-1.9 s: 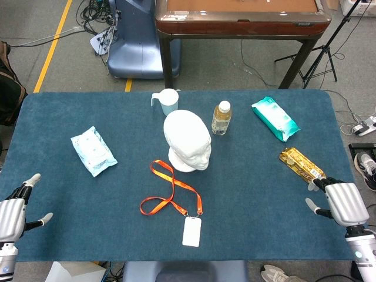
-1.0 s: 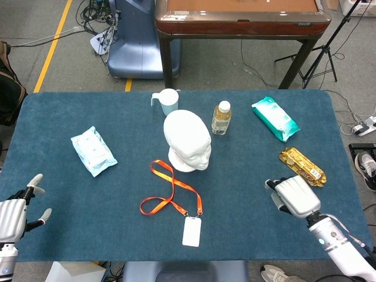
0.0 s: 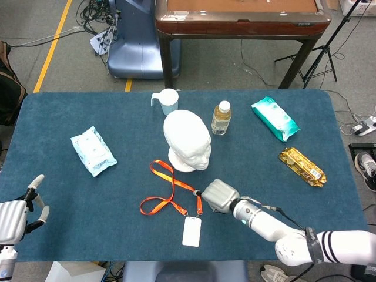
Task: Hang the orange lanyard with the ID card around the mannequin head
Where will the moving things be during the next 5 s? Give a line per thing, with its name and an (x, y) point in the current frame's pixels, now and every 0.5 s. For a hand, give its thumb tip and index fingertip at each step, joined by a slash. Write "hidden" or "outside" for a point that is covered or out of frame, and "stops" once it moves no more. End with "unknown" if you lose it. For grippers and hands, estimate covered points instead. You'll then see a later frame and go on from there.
orange lanyard with ID card: (178, 206) (178, 206) (179, 206) (186, 203) (196, 201) stops
left robot hand: (47, 207)/(43, 176) (47, 208)/(42, 177) (47, 209)/(43, 178) (50, 209)/(47, 178) (63, 208)/(66, 183) (90, 211)/(102, 195) (119, 219)/(134, 209) (145, 223)/(159, 214) (156, 222)/(171, 212) (160, 221)/(175, 212) (156, 214)/(170, 204)
right robot hand: (209, 204)/(194, 193) (205, 205)/(191, 195) (211, 204)/(198, 193) (230, 204)/(218, 191) (243, 204)/(230, 191) (238, 201)/(223, 186) (247, 197)/(230, 181) (253, 197)/(236, 180) (257, 197)/(240, 180) (260, 196)/(244, 179) (261, 196)/(245, 179)

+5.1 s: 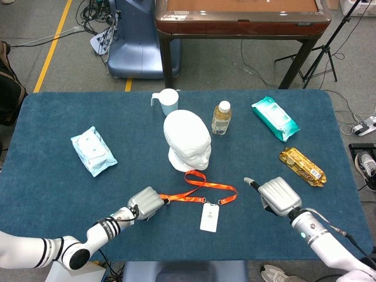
orange lanyard with ID card: (199, 200) (198, 199) (198, 199) (198, 199) (194, 199) (187, 199) (186, 199) (187, 199) (192, 199) stops
left robot hand: (154, 213)/(169, 202) (143, 199)/(155, 187) (141, 199)/(152, 188) (141, 197)/(152, 187) (133, 198)/(145, 186) (123, 202)/(133, 190) (122, 201)/(132, 190) (120, 199)/(131, 188) (114, 198)/(125, 186) (109, 196)/(120, 184) (107, 194)/(117, 182)
right robot hand: (261, 196)/(245, 179) (261, 197)/(245, 180) (262, 198)/(245, 181) (263, 199)/(247, 181) (264, 199)/(247, 182) (257, 203)/(241, 186) (240, 202)/(226, 188) (235, 204)/(223, 192) (249, 212)/(236, 199) (257, 216)/(243, 202) (261, 216)/(246, 200)

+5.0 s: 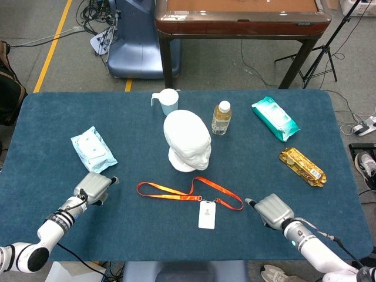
left robot hand: (107, 194)/(117, 182) (128, 201)/(140, 189) (129, 197)/(140, 186) (132, 202)/(143, 190) (127, 200)/(139, 188) (123, 199)/(134, 188) (118, 198)/(130, 186) (121, 202)/(133, 186) (125, 201)/(138, 183) (131, 194)/(141, 180) (136, 191)/(144, 178)
right robot hand: (261, 216)/(246, 200) (243, 210)/(228, 195) (240, 207)/(225, 193) (240, 208)/(226, 194) (244, 212)/(230, 198) (251, 214)/(239, 200) (257, 214)/(244, 200) (251, 211)/(236, 196) (247, 206)/(233, 187) (251, 205)/(239, 184) (253, 205)/(242, 183)

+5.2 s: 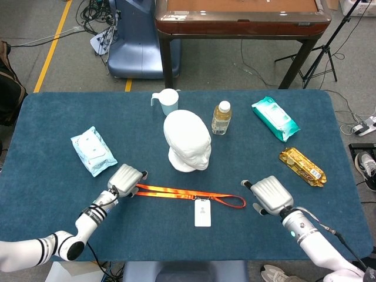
left robot hand: (137, 190)/(145, 177) (139, 190)/(147, 179) (145, 188)/(152, 177) (144, 186)/(149, 176) (142, 191)/(149, 180) (146, 188)/(151, 178) (152, 188)/(157, 179) (152, 186)/(154, 180) (151, 185)/(153, 181) (151, 185)/(152, 182) (149, 186)/(150, 183)
right robot hand: (254, 204)/(243, 183) (255, 205)/(244, 184) (257, 206)/(246, 184) (258, 206)/(247, 185) (257, 207)/(246, 186) (259, 207)/(248, 186) (260, 207)/(249, 186) (260, 207)/(249, 186) (261, 206)/(250, 186) (259, 204)/(249, 186) (248, 202)/(241, 186)

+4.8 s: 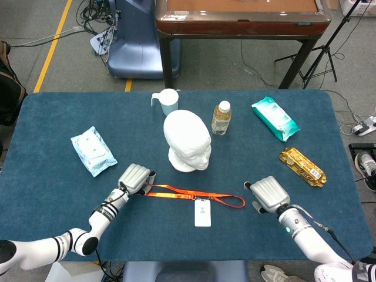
left robot hand: (150, 186)/(151, 183) (147, 186)/(149, 183) (148, 186)/(149, 183) (147, 186)/(149, 183) (148, 187)/(149, 184) (148, 187)/(149, 184) (148, 187)/(149, 184) (151, 188)/(152, 185) (158, 192)/(159, 189) (163, 191)/(164, 188) (164, 189)/(165, 186)
right robot hand: (253, 203)/(246, 187) (239, 199)/(233, 186) (231, 199)/(224, 186) (227, 199)/(219, 186) (226, 194)/(220, 183) (225, 196)/(219, 188) (225, 196)/(221, 190) (228, 194)/(225, 190) (234, 193)/(232, 189) (235, 193)/(231, 187) (230, 196)/(224, 183)

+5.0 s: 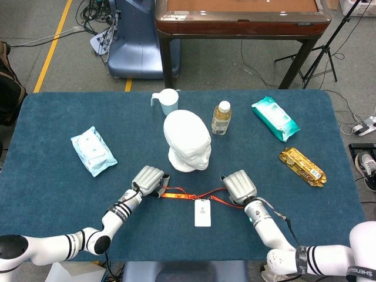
orange lanyard with ID card: (192, 201) (192, 201) (192, 201) (192, 201) (192, 201) (192, 200) (192, 200) (193, 199) (198, 192) (202, 180) (207, 162)
left robot hand: (164, 189)/(165, 186) (162, 189)/(163, 186) (161, 189)/(162, 186) (161, 189)/(162, 186) (160, 188)/(161, 185) (160, 188)/(161, 185) (162, 190)/(163, 187) (168, 188)/(169, 185) (172, 165)/(172, 162) (172, 142)/(172, 138) (173, 125)/(173, 122)
right robot hand: (230, 196)/(224, 183) (219, 195)/(211, 183) (215, 193)/(210, 187) (214, 193)/(211, 188) (213, 193)/(211, 189) (213, 192)/(211, 189) (214, 192)/(211, 188) (222, 184)/(220, 179) (228, 163)/(227, 159) (236, 141)/(237, 137) (239, 126)/(240, 122)

